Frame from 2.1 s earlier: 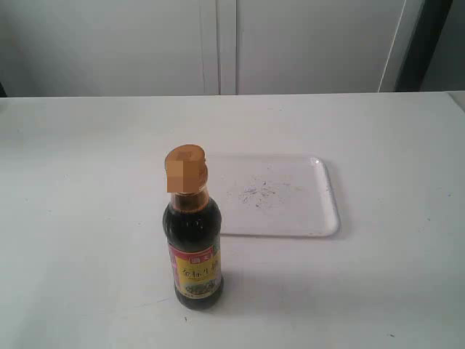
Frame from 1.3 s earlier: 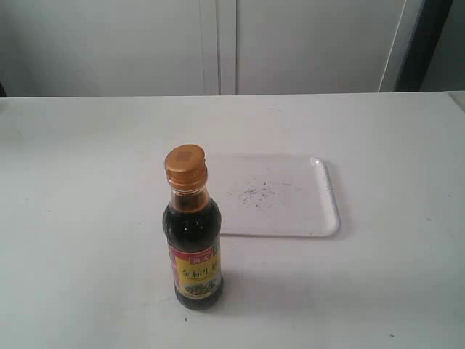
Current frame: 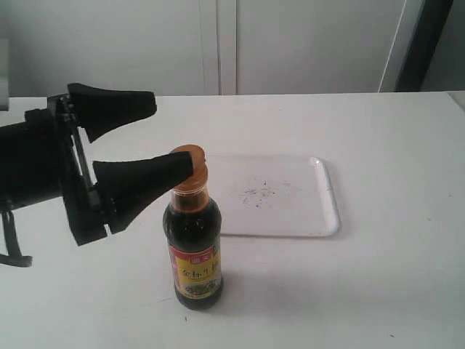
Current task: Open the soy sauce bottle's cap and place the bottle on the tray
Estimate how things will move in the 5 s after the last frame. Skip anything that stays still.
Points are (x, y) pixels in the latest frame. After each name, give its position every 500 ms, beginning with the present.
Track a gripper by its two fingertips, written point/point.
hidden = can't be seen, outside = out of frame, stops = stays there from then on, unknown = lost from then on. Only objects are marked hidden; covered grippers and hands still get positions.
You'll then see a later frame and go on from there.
robot's left gripper: (162, 105)/(195, 160) (199, 135)/(231, 186) (209, 168)/(240, 219) (212, 194)/(240, 245) (216, 209)/(235, 247) (221, 214)/(236, 260) stops
robot's right gripper: outside outside outside outside outside outside outside outside outside (440, 33)/(440, 33) (373, 86)/(373, 86)

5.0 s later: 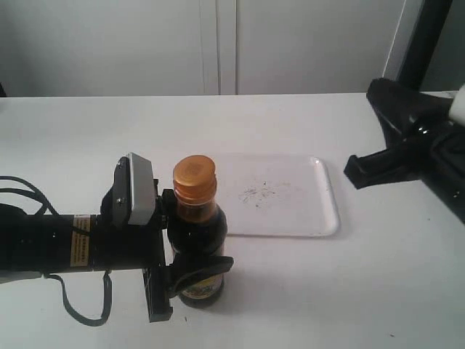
robot's right gripper: (373, 86)/(373, 86) (316, 141)/(316, 141) (276, 147)/(276, 147) (249, 155)/(249, 155) (221, 157)/(221, 157) (205, 146)/(205, 146) (194, 131)/(194, 130) (146, 102)/(146, 102) (199, 66)/(199, 66) (248, 135)/(248, 135) (336, 177)/(336, 177)

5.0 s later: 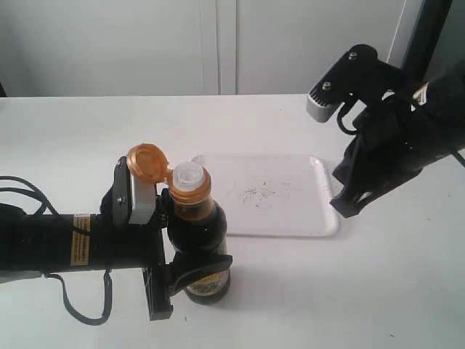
soy sauce bottle with orange flip cap: (198, 231) (198, 229) (196, 224) (189, 204) (198, 137) (210, 129) (237, 134) (247, 136) (254, 139) (252, 143) (251, 145)
robot's left gripper: (220, 213)/(235, 260) (218, 211)/(235, 256) (216, 206)/(234, 247) (207, 185)/(229, 223) (214, 122)/(242, 154) (225, 113)/(253, 140) (249, 118)/(276, 143) (252, 120)/(280, 140) (264, 124)/(292, 142) (261, 128)/(289, 146) (261, 129)/(292, 149)
robot's right gripper: (336, 177)/(336, 177) (394, 158)/(395, 158) (392, 151)/(392, 151) (390, 146)/(390, 146) stops

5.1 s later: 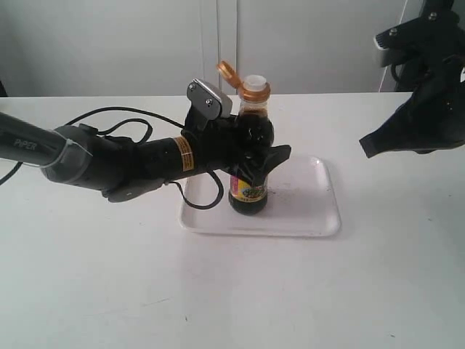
robot's left gripper: (259, 125)/(295, 148) (250, 126)/(286, 148) (256, 114)/(291, 139) (255, 86)/(292, 113) (252, 53)/(293, 83) (241, 16)/(288, 42) outside/(249, 1) outside outside outside outside
robot's right gripper: (389, 143)/(389, 143) (389, 144)/(389, 144) (389, 144)/(389, 144) (389, 144)/(389, 144) (389, 144)/(389, 144) (389, 144)/(389, 144) (389, 145)/(389, 145) (389, 146)/(389, 146) (389, 146)/(389, 146) (387, 140)/(387, 140) outside

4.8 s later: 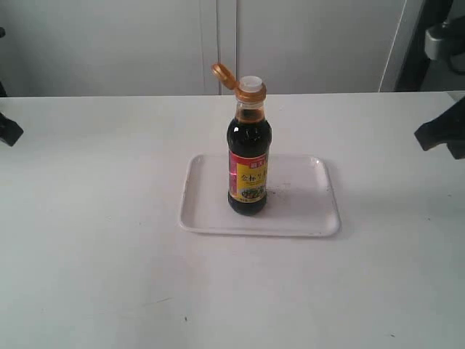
robot's right gripper: (452, 151)/(452, 151) outside outside outside stops

